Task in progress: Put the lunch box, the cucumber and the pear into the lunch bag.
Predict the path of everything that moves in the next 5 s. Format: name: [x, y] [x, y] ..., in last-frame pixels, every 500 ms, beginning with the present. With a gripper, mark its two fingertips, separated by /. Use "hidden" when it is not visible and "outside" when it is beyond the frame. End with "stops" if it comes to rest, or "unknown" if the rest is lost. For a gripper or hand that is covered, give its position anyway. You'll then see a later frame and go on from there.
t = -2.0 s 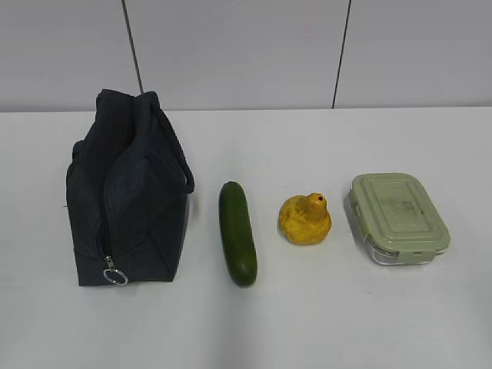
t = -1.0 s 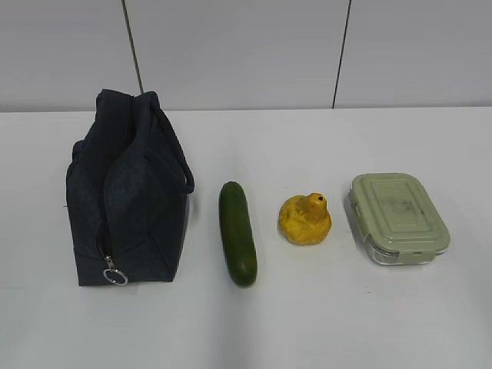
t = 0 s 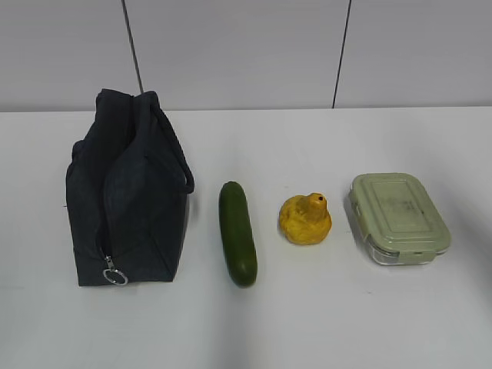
robot's right gripper: outside [483, 103]/outside [461, 117]/[489, 117] [461, 144]/[482, 152] [444, 159]/[466, 168] [455, 121]/[478, 127] [463, 142]/[485, 147] [451, 189]/[473, 195] [437, 199]/[462, 206] [423, 201]/[447, 211] [413, 212]/[436, 222]

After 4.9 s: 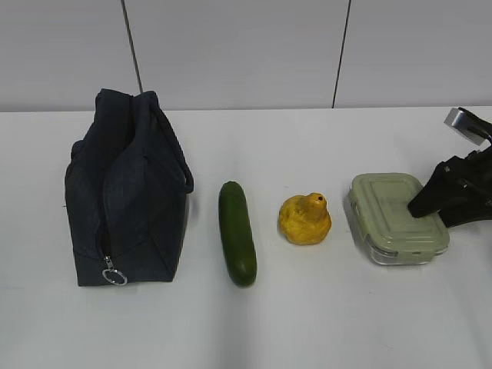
green-lidded lunch box: [398, 218] [392, 217] [391, 216] [390, 215] [389, 214] [386, 213] stops
robot's right gripper: [417, 212]/[441, 222] [408, 209]/[429, 219] [413, 204]/[433, 216] [405, 211]/[423, 226] [401, 205]/[419, 222] [403, 206]/[415, 218] stops

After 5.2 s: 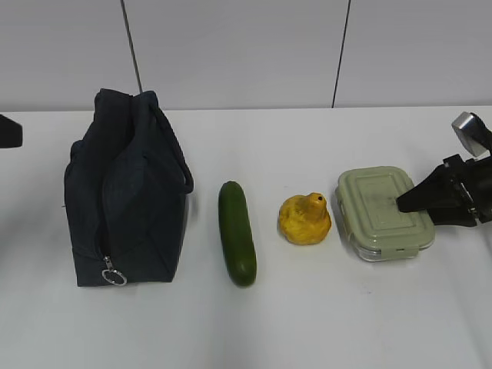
dark blue lunch bag: [128, 195] [128, 195] [126, 192] [124, 188] [119, 172] [145, 180] [135, 171] [124, 164] [127, 170] [128, 177] [131, 181]
green-lidded lunch box: [385, 213] [385, 213] [385, 212] [384, 211] [384, 209] [384, 207] [383, 196] [381, 182] [381, 165] [373, 151] [369, 136]
robot's left gripper: outside/[14, 138] [67, 140]/[81, 133] [89, 154]/[103, 148] [99, 151]/[100, 150] [95, 125]/[96, 125] [131, 133]/[132, 132] [122, 133]/[123, 133] [110, 113]/[111, 113] [110, 116]/[111, 116] [115, 127]/[115, 127] [126, 135]/[127, 135]
robot's right gripper: [403, 206]/[415, 217] [403, 206]/[415, 217] [403, 206]/[414, 217] [402, 204]/[414, 216] [402, 203]/[413, 215] [402, 202]/[413, 213] [402, 192]/[414, 203] [399, 179]/[410, 192] [398, 167]/[408, 182] [399, 145]/[409, 159] [388, 134]/[398, 147]

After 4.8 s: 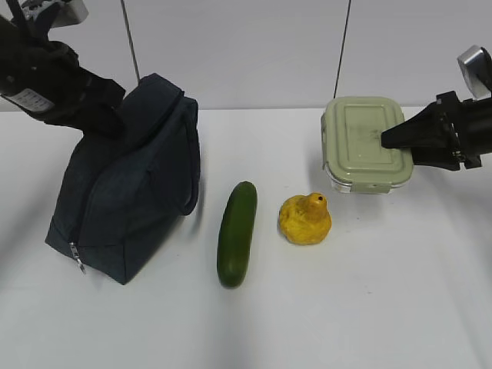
dark blue lunch bag: [128, 181] [133, 182] [139, 183] [150, 181] [159, 183] [162, 183] [165, 183] [165, 184] [165, 186] stops
green-lidded lunch box: [367, 145] [356, 131] [316, 122] [295, 110] [271, 68] [233, 56] [219, 64] [221, 84] [226, 108] [232, 132] [226, 143]
robot's left gripper: [119, 133]/[120, 133] [128, 135]/[128, 135] [132, 134]/[133, 134] [138, 130]/[139, 129] [148, 129]/[149, 129] [149, 128]/[150, 127] [152, 124]/[153, 124] [152, 121]/[153, 121] [154, 120]/[154, 120] [158, 125]/[158, 124] [158, 124]/[158, 124]
robot's right gripper: [386, 141]/[397, 154] [382, 126]/[392, 139] [337, 119]/[347, 133] [316, 110]/[326, 125] [293, 65]/[304, 83] [248, 58]/[261, 75] [229, 54]/[246, 69] [234, 77]/[253, 88] [243, 103]/[262, 112] [249, 121]/[269, 131] [247, 138]/[267, 149]

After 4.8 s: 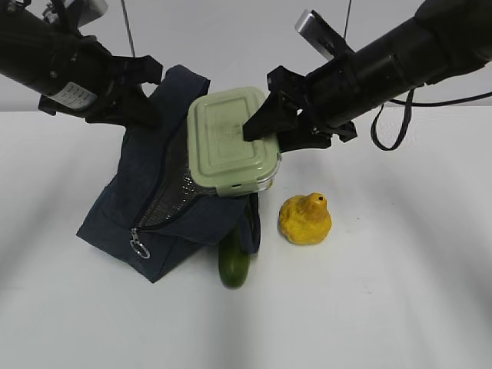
green-lidded lunch box: [233, 141] [219, 146] [206, 150] [193, 156] [187, 170] [190, 174] [189, 178] [185, 186] [182, 191] stops
robot's left gripper: [158, 124]/[158, 124] [158, 124]/[159, 124] [160, 124]/[161, 124] [162, 125]/[162, 125] [162, 126]/[163, 126] [169, 123]/[169, 123] [169, 123]/[170, 123] [169, 123]/[170, 123] [165, 129]/[165, 129] [163, 133]/[164, 133] [163, 134]/[164, 133]
robot's right gripper: [247, 133]/[268, 143] [245, 137]/[265, 148] [216, 137]/[238, 146] [203, 148]/[226, 156] [192, 157]/[215, 164] [196, 163]/[220, 168] [196, 164]/[223, 168] [196, 156]/[226, 158] [271, 151]/[296, 143] [307, 176]/[331, 165] [310, 206]/[335, 196]

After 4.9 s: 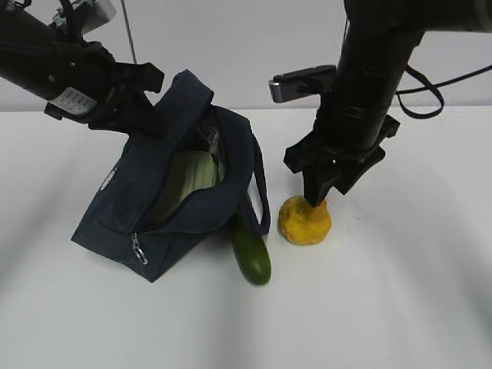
dark blue lunch bag: [172, 181] [172, 182] [171, 182] [171, 182] [171, 182] [171, 182] [171, 182] [171, 182] [171, 182] [170, 179] [157, 173]
green-lidded lunch box: [179, 193] [179, 193] [179, 193] [179, 193] [179, 193] [179, 193] [179, 193] [179, 193] [179, 193] [178, 193] [167, 192]
yellow pear: [305, 220] [303, 220] [301, 221] [301, 221] [299, 207] [300, 187] [310, 143] [266, 127] [230, 122] [215, 177] [199, 168]
robot's left gripper: [163, 133]/[164, 133] [163, 135]/[164, 134] [163, 136]/[164, 136] [163, 137]/[164, 137] [163, 137]/[164, 137] [163, 138]/[164, 138] [163, 138]/[164, 138] [161, 138]/[162, 138] [161, 137]/[161, 137] [154, 129]/[155, 129] [123, 121]/[124, 121]
robot's right gripper: [311, 197]/[336, 186] [303, 210]/[327, 199] [302, 213]/[321, 205] [305, 212]/[318, 206] [307, 211]/[317, 206] [306, 175]/[316, 170] [321, 127]/[333, 122] [279, 101]/[291, 99] [225, 73]/[237, 73] [208, 106]/[219, 104] [263, 136]/[284, 130]

